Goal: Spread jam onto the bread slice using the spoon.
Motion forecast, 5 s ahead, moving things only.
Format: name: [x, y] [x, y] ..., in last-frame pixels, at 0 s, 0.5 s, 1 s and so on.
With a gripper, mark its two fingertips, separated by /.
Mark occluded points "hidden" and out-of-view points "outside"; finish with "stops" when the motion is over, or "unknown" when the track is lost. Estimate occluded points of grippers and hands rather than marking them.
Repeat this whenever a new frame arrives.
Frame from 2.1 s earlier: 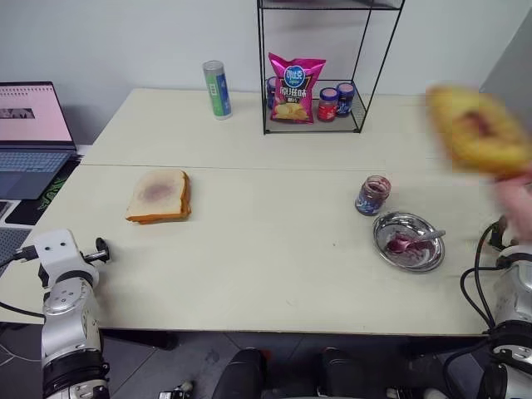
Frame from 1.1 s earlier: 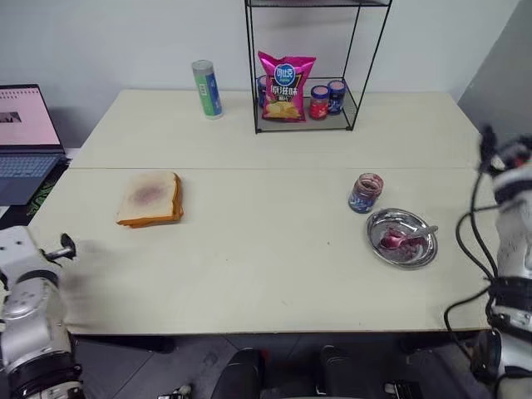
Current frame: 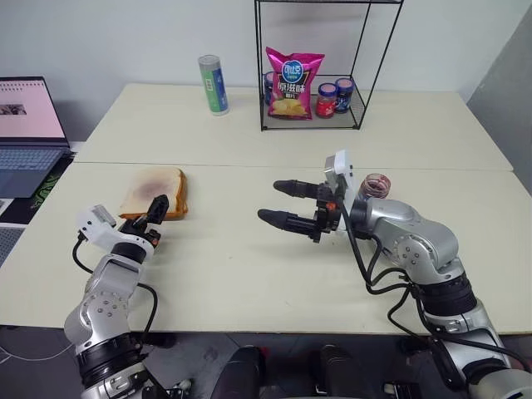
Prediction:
white bread slice: [152, 192] [152, 191] [168, 184] [232, 170] [264, 198] [296, 226] stops
left gripper: [164, 196]/[155, 218] [153, 201]/[149, 213] [162, 194]/[161, 201] [224, 167]/[222, 174] [252, 200]/[249, 206] [280, 233]/[277, 238] [298, 217]/[300, 237] [325, 198]/[335, 236] [328, 196]/[341, 236] [321, 196]/[336, 234] [314, 195]/[332, 232]
right gripper: [273, 185]/[258, 213] [277, 180]/[260, 207] [284, 179]/[268, 206] [315, 183]/[300, 210] [332, 189]/[314, 215] [349, 196]/[329, 219] [401, 203]/[389, 222] [464, 211]/[463, 225] [452, 212]/[455, 228] [435, 209]/[441, 229] [417, 205]/[427, 231]

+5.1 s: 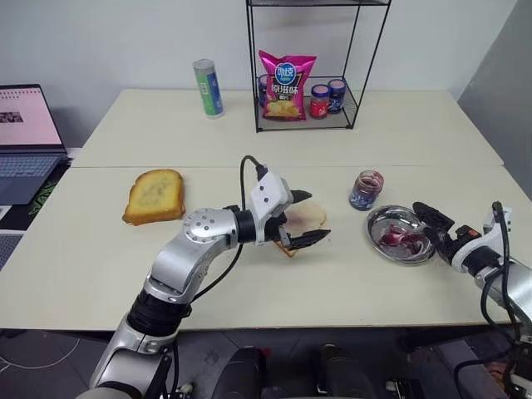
metal spoon: [408, 234] [408, 233] [409, 232] [411, 230] [410, 230] [409, 230] [408, 229] [410, 225] [418, 199] [409, 158] [380, 152]
left gripper: [313, 195]/[331, 231] [308, 193]/[328, 227] [306, 191]/[327, 225] [304, 189]/[325, 223] [304, 190]/[325, 224] [303, 188]/[324, 222] [302, 187]/[323, 220] [302, 186]/[324, 220] [304, 185]/[326, 220] [306, 181]/[328, 215] [304, 176]/[326, 210]
right gripper: [414, 204]/[424, 231] [412, 205]/[422, 233] [413, 204]/[423, 232] [414, 205]/[425, 231] [415, 204]/[427, 230] [409, 203]/[418, 231] [405, 204]/[411, 229] [407, 207]/[410, 219] [414, 184]/[416, 191] [403, 141]/[406, 148] [373, 135]/[376, 142]

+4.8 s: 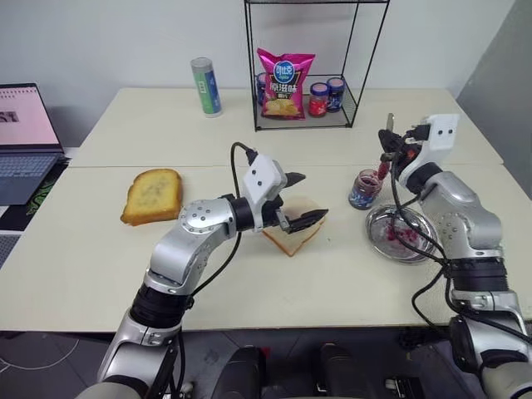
metal spoon: [387, 148] [369, 158] [375, 173] [377, 175] [372, 182] [372, 184] [378, 177] [388, 171] [399, 165] [385, 146] [367, 121]
left gripper: [306, 176]/[328, 210] [300, 175]/[323, 209] [299, 177]/[322, 210] [298, 176]/[322, 209] [295, 179]/[319, 210] [294, 179]/[319, 210] [293, 178]/[318, 209] [295, 176]/[319, 208] [296, 175]/[320, 206] [285, 178]/[309, 210] [270, 183]/[293, 214]
right gripper: [380, 132]/[383, 139] [362, 140]/[366, 147] [371, 157]/[374, 163] [372, 159]/[376, 165] [366, 169]/[369, 175] [366, 171]/[369, 177] [376, 166]/[378, 173] [388, 160]/[390, 167] [402, 153]/[402, 160] [390, 128]/[391, 137] [375, 99]/[375, 109]

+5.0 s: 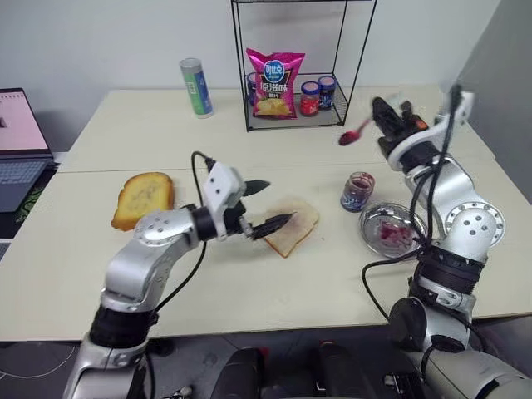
metal spoon: [367, 121] [278, 183] [280, 188] [280, 195] [282, 192] [293, 191] [288, 207] [291, 201] [297, 185] [299, 204] [308, 187]
left gripper: [270, 183]/[293, 214] [232, 226]/[260, 254] [238, 218]/[267, 244] [234, 219]/[263, 244] [232, 217]/[261, 244] stops
right gripper: [375, 99]/[375, 109] [266, 169]/[269, 175] [268, 175]/[271, 180] [267, 183]/[270, 188] [269, 179]/[272, 184] [288, 176]/[290, 182] [286, 191]/[288, 198] [288, 186]/[290, 192] [294, 170]/[296, 176] [298, 190]/[300, 197] [306, 174]/[308, 180]

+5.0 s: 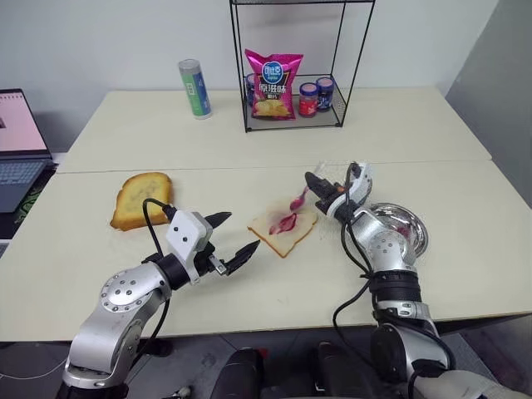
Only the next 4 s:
metal spoon: [308, 187] [299, 191] [312, 167] [362, 148] [432, 173] [431, 211] [430, 219] [422, 223] [408, 227]
left gripper: [232, 214]/[260, 240] [232, 213]/[261, 240] [242, 205]/[269, 235] [289, 197]/[307, 235] [337, 205]/[349, 248] [341, 211]/[352, 253] [341, 206]/[354, 247] stops
right gripper: [306, 174]/[308, 180] [296, 177]/[299, 183] [309, 150]/[311, 157] [360, 129]/[362, 137] [435, 156]/[436, 165] [437, 196]/[436, 204] [436, 202]/[434, 216] [436, 195]/[434, 223] [446, 185]/[446, 219]

